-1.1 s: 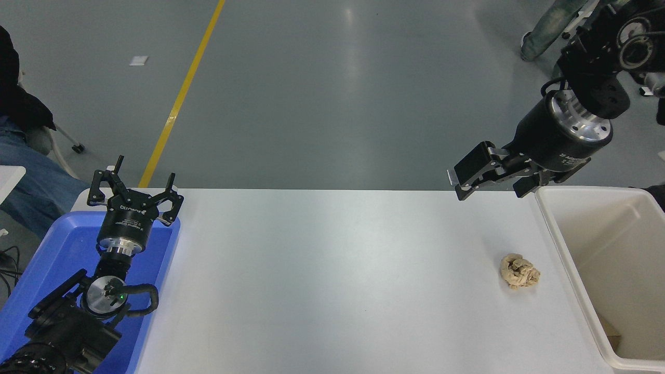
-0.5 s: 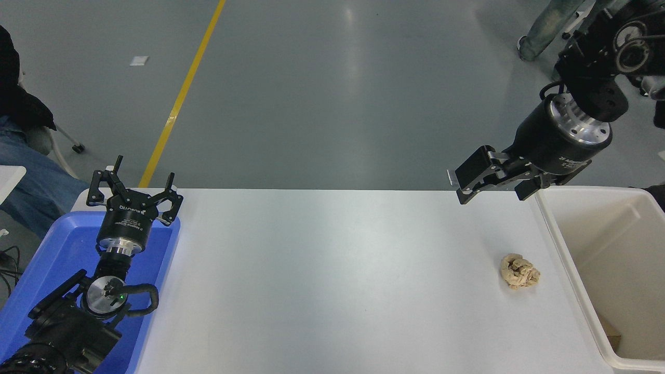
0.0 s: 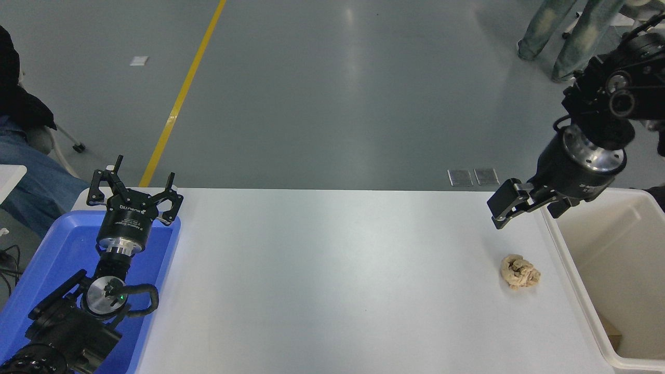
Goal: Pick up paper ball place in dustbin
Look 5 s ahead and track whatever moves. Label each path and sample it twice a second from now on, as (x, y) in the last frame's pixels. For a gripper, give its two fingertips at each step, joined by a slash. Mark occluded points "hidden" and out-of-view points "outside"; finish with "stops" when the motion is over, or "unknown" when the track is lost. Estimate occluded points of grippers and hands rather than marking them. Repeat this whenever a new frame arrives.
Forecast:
crumpled brown paper ball: (519, 271) (519, 271) (519, 271) (519, 271) (520, 266) (533, 234) (549, 188) (597, 165) (653, 195) (636, 256) (588, 296)
robot's right gripper: (497, 219)/(549, 209) (525, 230)/(574, 225) (511, 247)/(554, 247) (501, 257)/(543, 258) (514, 263)/(514, 263) (525, 234)/(525, 234) (544, 161)/(544, 161) (590, 144)/(590, 144) outside (643, 240)/(651, 242) (601, 256)/(647, 273)

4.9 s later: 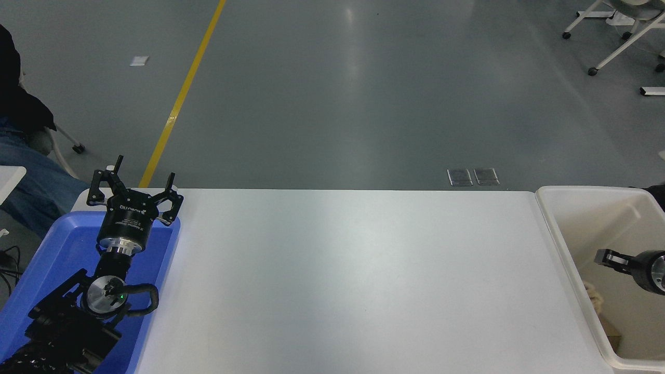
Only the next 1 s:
robot's right gripper: (601, 256)/(648, 272) (612, 234)/(659, 250) (587, 151)/(636, 161)

